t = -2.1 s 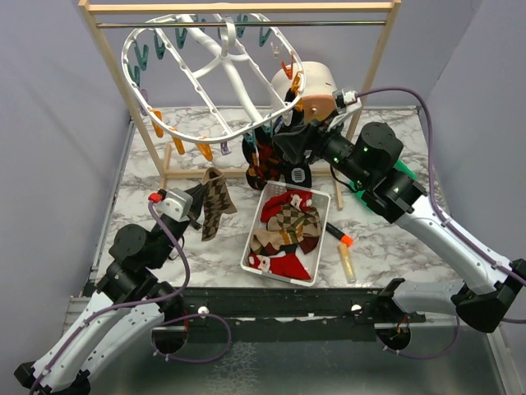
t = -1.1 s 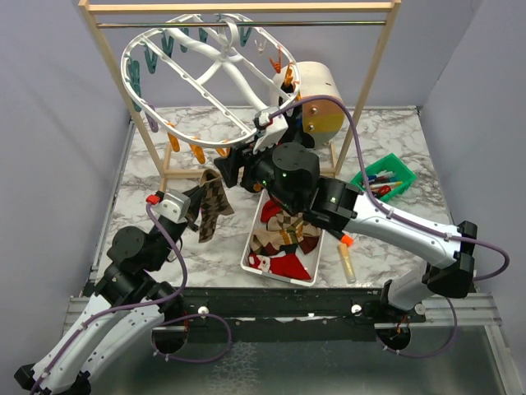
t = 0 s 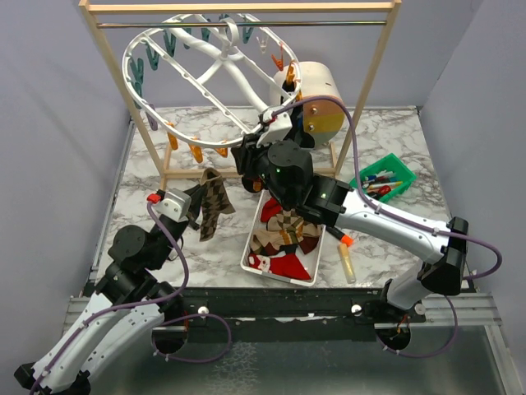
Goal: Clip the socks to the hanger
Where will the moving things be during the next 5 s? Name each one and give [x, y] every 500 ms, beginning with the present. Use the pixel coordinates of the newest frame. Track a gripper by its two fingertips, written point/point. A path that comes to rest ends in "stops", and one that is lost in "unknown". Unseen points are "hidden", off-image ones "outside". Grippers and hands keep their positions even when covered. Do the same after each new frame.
brown argyle sock: [215, 201] [218, 193] [225, 177] [237, 168] [250, 165] [255, 164] [257, 164] [254, 167] [251, 170] [248, 173] [246, 175]
robot's left gripper: [206, 183]/[206, 183] [211, 177]/[211, 177] [217, 157]/[217, 157] [224, 144]/[224, 144] [242, 142]/[242, 142] [250, 142]/[250, 142] [248, 142]/[248, 142] [247, 142]/[247, 142] [243, 143]/[243, 143] [240, 150]/[240, 150] [239, 152]/[239, 152]
robot's right gripper: [234, 147]/[244, 145] [256, 127]/[266, 126] [276, 127]/[286, 126] [291, 117]/[300, 118] [296, 117]/[307, 117] [303, 126]/[319, 126] [303, 142]/[322, 136] [285, 151]/[304, 140] [261, 168]/[283, 153] [259, 165]/[281, 150] [244, 162]/[266, 147]

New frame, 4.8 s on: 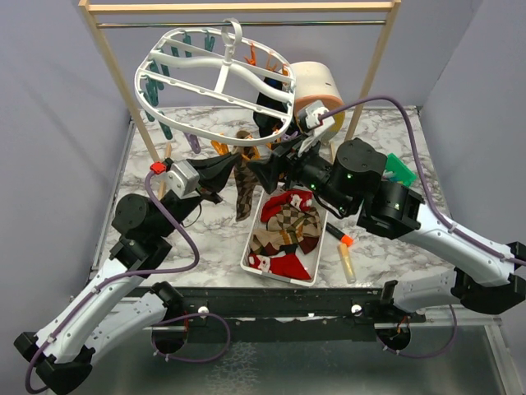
brown argyle sock: [246, 175] [245, 175] [245, 174] [244, 174] [244, 174] [245, 175] [244, 176] [250, 181] [252, 183] stops
robot's left gripper: [239, 152]/[239, 152] [240, 152]/[240, 152] [240, 152]/[240, 152] [240, 152]/[240, 152] [240, 151]/[240, 151] [240, 151]/[240, 151] [240, 151]/[240, 151] [245, 155]/[245, 155] [248, 164]/[248, 164] stops
robot's right gripper: [248, 161]/[270, 146] [244, 163]/[264, 149] [242, 161]/[262, 147] [242, 159]/[260, 146] [242, 157]/[259, 144] [245, 152]/[254, 145] [244, 156]/[257, 147] [255, 159]/[278, 144] [259, 162]/[281, 147] [250, 165]/[270, 150] [250, 162]/[272, 146]

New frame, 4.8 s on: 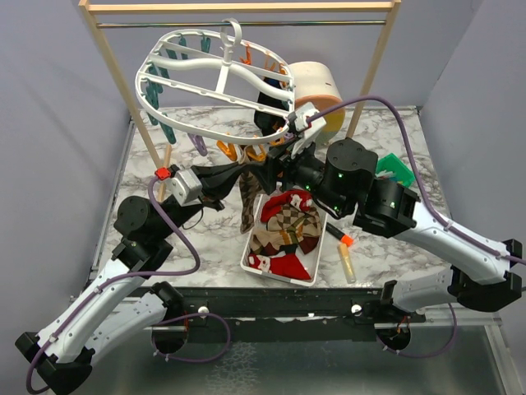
brown argyle sock: [251, 185] [255, 185] [258, 184] [259, 185] [258, 186] [256, 182] [252, 176] [247, 174] [241, 176] [242, 179] [246, 183]
robot's left gripper: [248, 163]/[248, 163] [252, 169]/[252, 169] [256, 167]/[256, 167] [254, 166]/[254, 166] [253, 167]/[253, 167] [251, 164]/[251, 164] [249, 154]/[249, 154] [239, 146]/[239, 146] [228, 154]/[228, 154] [236, 162]/[236, 162] [241, 163]/[241, 163]
robot's right gripper: [249, 162]/[269, 148] [261, 162]/[283, 146] [262, 163]/[284, 147] [256, 157]/[275, 142] [252, 157]/[270, 141] [259, 160]/[277, 143] [259, 161]/[278, 145] [266, 167]/[283, 151] [264, 170]/[280, 154] [258, 171]/[273, 156] [247, 164]/[261, 148]

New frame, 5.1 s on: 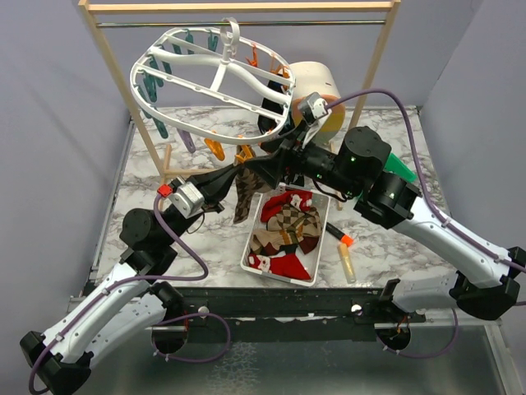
robot's right gripper: [245, 162]/[259, 146] [238, 162]/[253, 146] [236, 162]/[250, 148] [244, 166]/[259, 152] [244, 165]/[259, 151] [237, 163]/[253, 149] [235, 160]/[249, 147] [243, 170]/[258, 151] [243, 174]/[255, 150] [237, 172]/[249, 149] [234, 167]/[244, 149]

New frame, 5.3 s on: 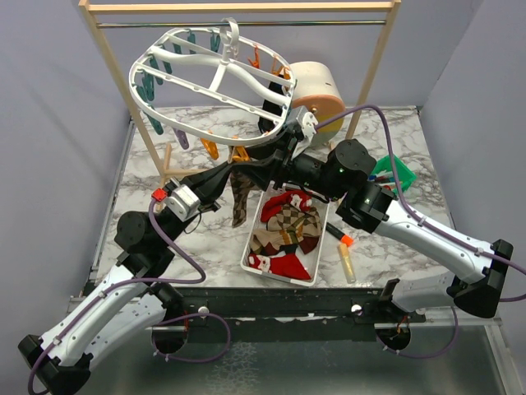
brown argyle sock: [242, 186] [240, 186] [238, 187] [239, 192] [240, 195] [240, 197] [240, 197] [244, 198] [244, 199] [245, 202] [246, 203]
white round clip hanger: [213, 86] [213, 86] [212, 86] [212, 86] [214, 77] stops
robot's left gripper: [236, 159]/[236, 159] [234, 159]/[234, 159] [230, 167]/[230, 167] [232, 172]/[232, 172] [235, 177]/[235, 177] [236, 178]/[236, 178] [236, 179]/[236, 179] [239, 180]/[239, 180] stops
robot's right gripper: [234, 164]/[242, 151] [235, 161]/[240, 153] [234, 160]/[238, 153] [234, 157]/[238, 151] [238, 149]/[242, 145] stops

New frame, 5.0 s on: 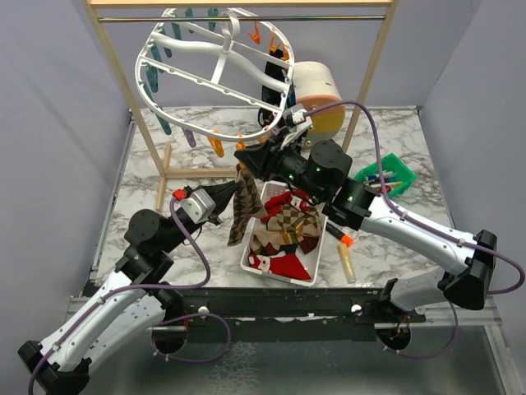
brown argyle sock: [246, 203] [246, 203] [247, 201] [245, 200] [243, 202] [241, 202] [241, 202] [241, 200] [242, 199] [235, 199] [234, 197]
robot's left gripper: [242, 180]/[242, 180] [243, 181]/[243, 181] [243, 183]/[243, 183] [238, 181]/[238, 181] [237, 181]/[237, 181] [236, 184]/[236, 184] [236, 184]/[236, 184] [235, 181]/[235, 181] [237, 177]/[237, 177] [232, 172]/[232, 172] [232, 171]/[232, 171]

